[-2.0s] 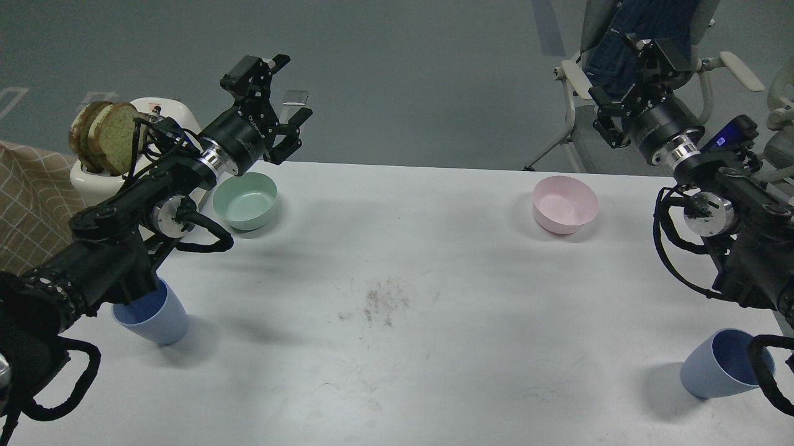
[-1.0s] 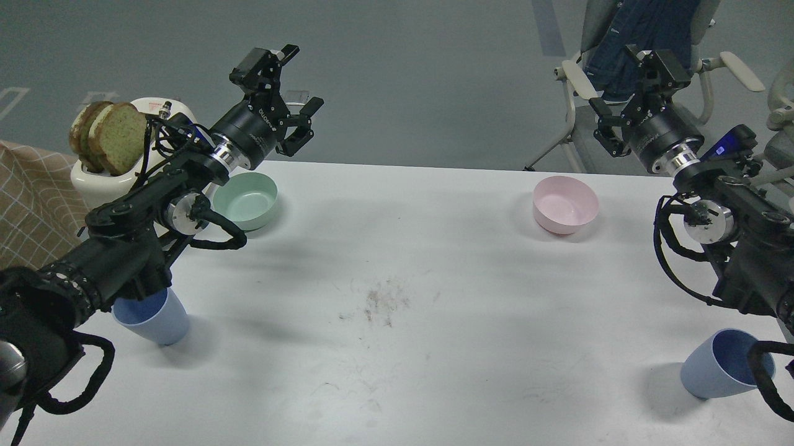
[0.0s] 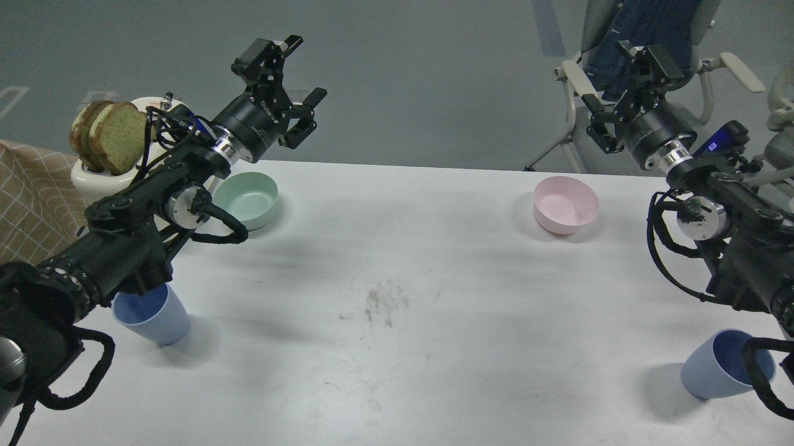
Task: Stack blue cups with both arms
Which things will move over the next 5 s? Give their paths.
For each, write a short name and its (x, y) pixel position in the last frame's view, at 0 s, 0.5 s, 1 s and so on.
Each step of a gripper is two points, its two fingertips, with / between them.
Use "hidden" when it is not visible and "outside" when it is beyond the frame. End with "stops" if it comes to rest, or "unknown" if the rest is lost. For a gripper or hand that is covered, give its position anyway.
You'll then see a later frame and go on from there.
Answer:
blue cup: (151, 310) (151, 310) (151, 310) (151, 310) (151, 310) (151, 310) (154, 310) (144, 310) (245, 279) (348, 248) (406, 250)
robot's left gripper: (301, 40)/(326, 88) (302, 36)/(327, 85) (303, 25)/(328, 75) (284, 98)/(265, 116) (141, 233)/(99, 212) (147, 287)/(112, 268) (137, 295)/(121, 286) (127, 299)/(127, 299) (177, 201)/(177, 201) (344, 217)/(344, 217) (426, 232)/(426, 232)
robot's right gripper: (622, 45)/(588, 94) (619, 46)/(585, 95) (618, 46)/(585, 94) (620, 45)/(587, 94) (619, 48)/(586, 96) (617, 49)/(584, 98) (617, 51)/(584, 99) (615, 51)/(582, 100) (619, 21)/(584, 72) outside outside

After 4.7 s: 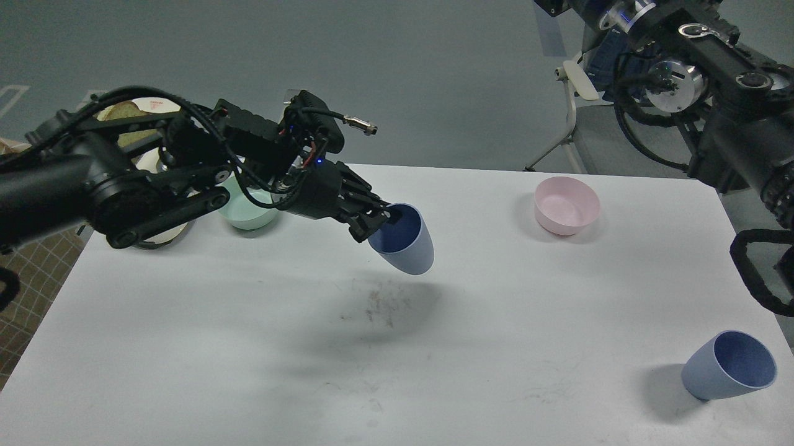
blue cup: (402, 239) (410, 257) (417, 274) stops
robot's left gripper: (393, 222)/(393, 222) (425, 247)/(425, 247) (417, 257)/(417, 257) (429, 277)/(415, 240) (451, 189)/(424, 162) outside/(340, 35) (345, 2)/(345, 50) (358, 17)/(357, 63) (358, 20)/(356, 66) (357, 21)/(355, 67) (354, 29)/(353, 74)
robot's right gripper: outside outside outside outside outside (645, 18)/(649, 64) (740, 236)/(782, 239) (765, 310)/outside (757, 348)/outside (737, 353)/(773, 354) (730, 357)/(730, 357)

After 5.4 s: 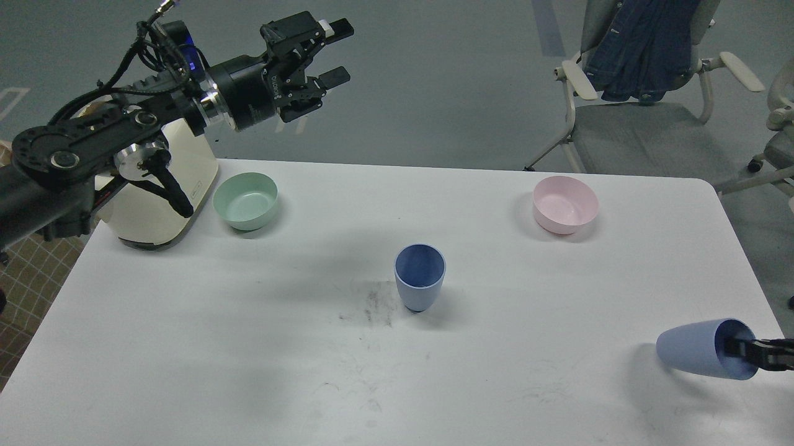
blue cup: (708, 348) (629, 228) (534, 183) (475, 217) (427, 244) (430, 244) (429, 250) (429, 255) (426, 258) stops
robot's left gripper: (351, 28)/(350, 73) (347, 26)/(346, 71) (345, 24)/(344, 70) (345, 23)/(344, 69) (345, 22)/(344, 67) (344, 21)/(344, 67) (339, 21)/(339, 67) (338, 20)/(338, 66) (338, 20)/(338, 66) (337, 20)/(337, 66) (318, 9)/(323, 59)
robot's right gripper: (728, 344)/(728, 344) (664, 184)/(664, 184) (503, 177)/(503, 177) (450, 218)/(450, 218) (437, 232)/(437, 232) (440, 231)/(440, 231) (439, 238)/(440, 237) (436, 242)/(438, 239) (431, 250)/(442, 234) (414, 202)/(448, 172) outside/(502, 28)

